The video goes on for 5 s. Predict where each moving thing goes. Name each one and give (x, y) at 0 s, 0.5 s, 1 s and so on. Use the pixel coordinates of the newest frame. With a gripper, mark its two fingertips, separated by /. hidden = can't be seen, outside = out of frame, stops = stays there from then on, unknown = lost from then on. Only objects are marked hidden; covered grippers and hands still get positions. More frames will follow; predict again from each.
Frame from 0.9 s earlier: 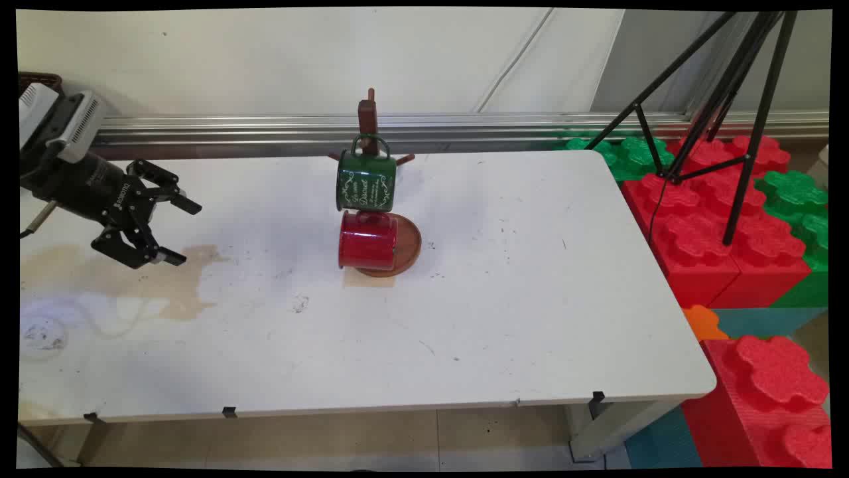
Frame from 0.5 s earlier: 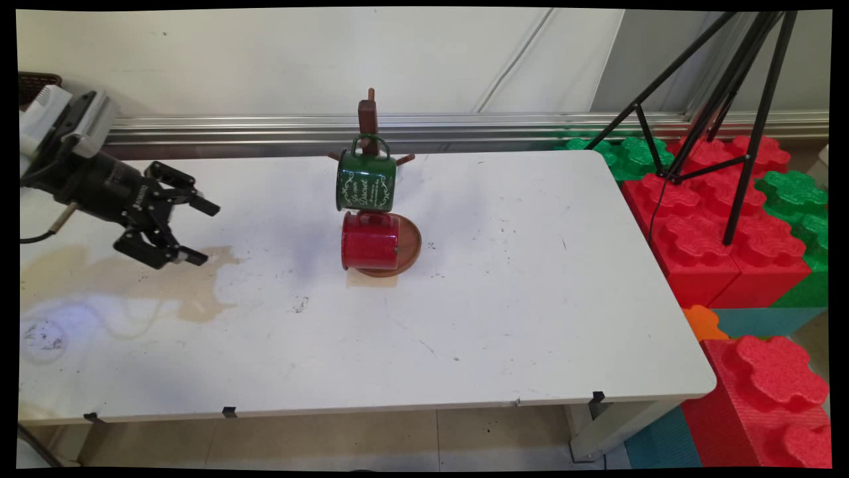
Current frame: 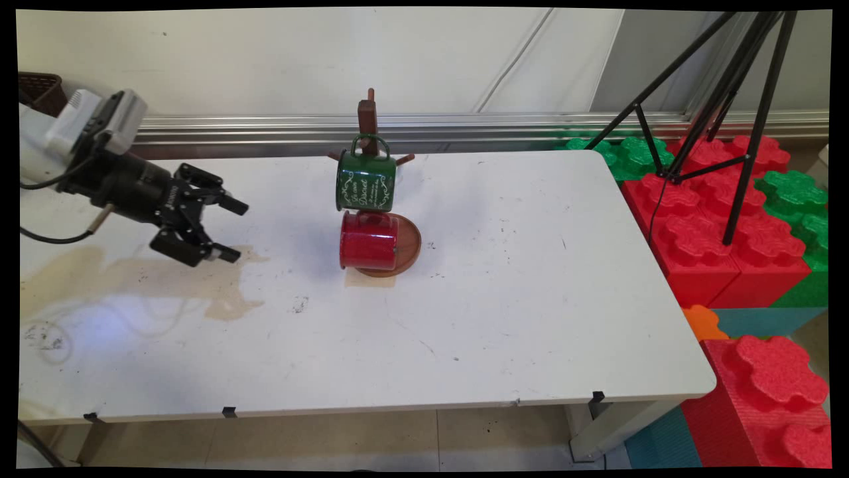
black two-finger gripper: (247, 210)/(239, 258) (274, 210)/(272, 253) (293, 213)/(296, 253) (312, 217)/(318, 253) (328, 222)/(335, 255) (340, 227)/(346, 258) (348, 232)/(354, 262) (354, 242)/(357, 259) (357, 252)/(358, 258) (355, 256)/(356, 263) (353, 261)/(353, 268)

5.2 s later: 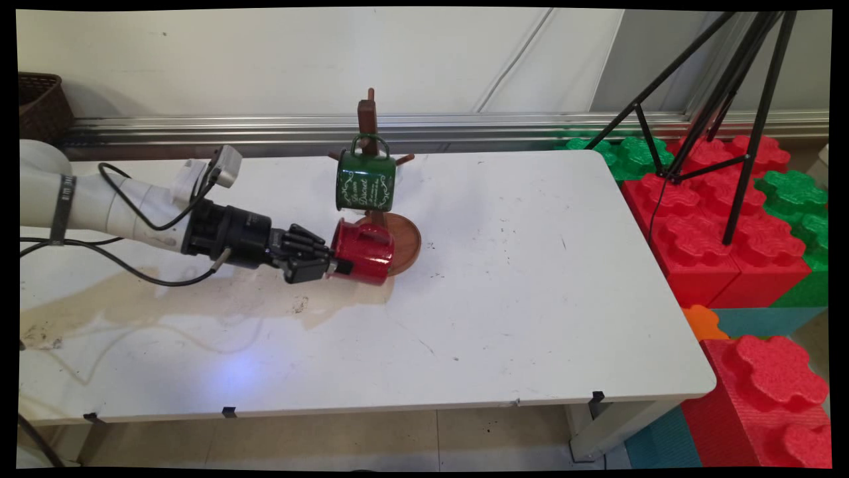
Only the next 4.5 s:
red mug: (362, 252) (329, 248) (297, 244) (263, 237) (224, 223) (192, 214) (176, 216) (166, 220) (164, 226) (162, 232)
black two-finger gripper: (352, 263)/(352, 270) (316, 259)/(316, 265) (281, 254)/(281, 261) (246, 248)/(245, 255) (208, 235)/(207, 242) (178, 226)/(177, 234) (163, 228)/(162, 236) (153, 227)/(153, 239) (148, 223)/(151, 246) (143, 219)/(150, 252)

